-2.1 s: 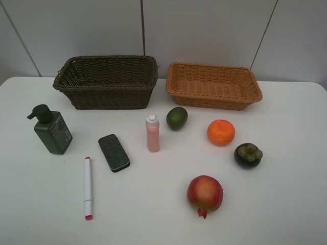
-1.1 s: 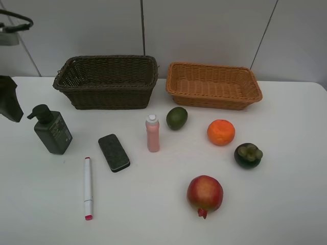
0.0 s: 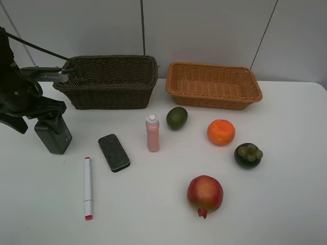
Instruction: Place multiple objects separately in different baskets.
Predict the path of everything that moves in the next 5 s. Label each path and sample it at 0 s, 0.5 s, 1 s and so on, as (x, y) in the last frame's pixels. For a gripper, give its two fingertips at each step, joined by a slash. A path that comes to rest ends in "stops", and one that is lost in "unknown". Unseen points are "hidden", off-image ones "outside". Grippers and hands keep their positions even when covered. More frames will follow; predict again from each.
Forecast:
dark pump bottle: (52, 131) (45, 132) (44, 103) (69, 96) (94, 89) (114, 83) stops
pink bottle with white cap: (153, 133) (153, 133) (153, 133) (153, 133) (153, 133) (153, 133) (153, 133) (153, 133) (153, 133) (153, 133) (144, 116)
left gripper: (24, 133)/(59, 130) (34, 136)/(53, 133) (35, 106)/(53, 103) (46, 88)/(68, 84) (57, 70)/(83, 64) (70, 61)/(100, 55) (91, 88)/(125, 85) (112, 115)/(149, 115) (131, 129)/(168, 131) (137, 135)/(171, 137) (131, 118)/(159, 119)

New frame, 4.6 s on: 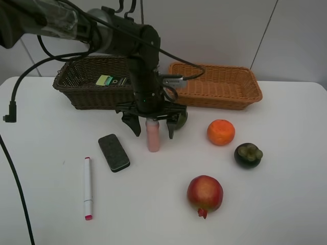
pink bottle with white cap: (153, 133) (142, 111) (130, 89) (119, 67) (126, 74) (133, 82) (136, 85) stops
white marker with red ends: (88, 188) (88, 188) (88, 188) (88, 188) (88, 188) (88, 188) (88, 188) (88, 188) (88, 188) (85, 190) (80, 160)
left gripper: (138, 136)/(171, 138) (129, 113)/(156, 114) (119, 90)/(141, 90) (110, 67)/(126, 66) (91, 98)/(118, 96) (71, 130)/(111, 128) (58, 170)/(102, 169) (56, 186)/(97, 187) (61, 187)/(98, 189) (68, 196)/(93, 197) (75, 167)/(84, 167)

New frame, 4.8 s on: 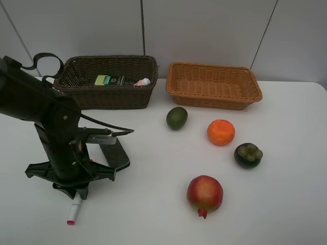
white marker with red ends: (81, 192) (80, 94) (85, 60) (105, 72) (113, 79) stops
black board eraser: (114, 153) (114, 153) (114, 153) (114, 153) (114, 153) (114, 153) (114, 153) (113, 153) (111, 153) (109, 150) (106, 120)
left gripper: (75, 199)/(84, 200) (75, 99)/(84, 99) (82, 60)/(90, 60) (77, 71)/(99, 67) (75, 79)/(107, 72) (82, 120)/(119, 117) (93, 146)/(127, 140) (98, 151)/(128, 143) (99, 157)/(125, 149) (100, 158)/(123, 151) (93, 121)/(117, 114)

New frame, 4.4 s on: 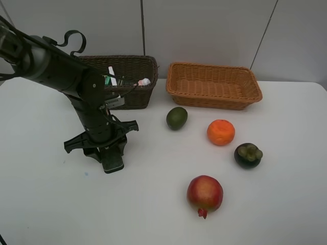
black board eraser: (109, 154) (106, 124) (103, 94) (102, 82) stops
left gripper: (101, 162)/(123, 155) (93, 125)/(118, 119) (86, 88)/(113, 82) outside outside outside outside outside outside outside outside

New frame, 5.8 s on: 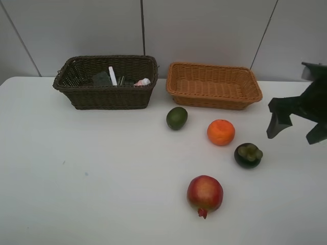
dark mangosteen: (248, 156) (248, 156) (248, 156) (249, 156) (247, 117) (244, 93) (241, 86) (239, 81) hidden hidden hidden
right gripper: (269, 138)/(309, 143) (245, 150)/(279, 149) (228, 160)/(260, 156) (231, 165)/(259, 161) (231, 128)/(257, 123) (227, 96)/(255, 93) (222, 77)/(253, 78) (217, 74)/(251, 75) (212, 116)/(245, 111) (208, 136)/(238, 128) (210, 141)/(237, 132)

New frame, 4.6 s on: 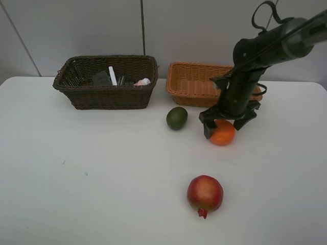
orange tangerine: (222, 132) (225, 132) (230, 96) (243, 86) (244, 89) (242, 92) stops
green lime: (177, 118) (177, 118) (177, 118) (177, 118) (177, 118) (177, 118) (177, 118) (177, 118) (177, 118) (177, 118) (181, 101)
right gripper: (207, 138)/(237, 130) (211, 142)/(238, 133) (216, 106)/(243, 98) (228, 91)/(256, 87) (217, 86)/(248, 85) (200, 82)/(234, 82) (183, 90)/(218, 93) (165, 108)/(199, 117) (161, 113)/(194, 122) (161, 117)/(192, 125) (167, 103)/(193, 107)

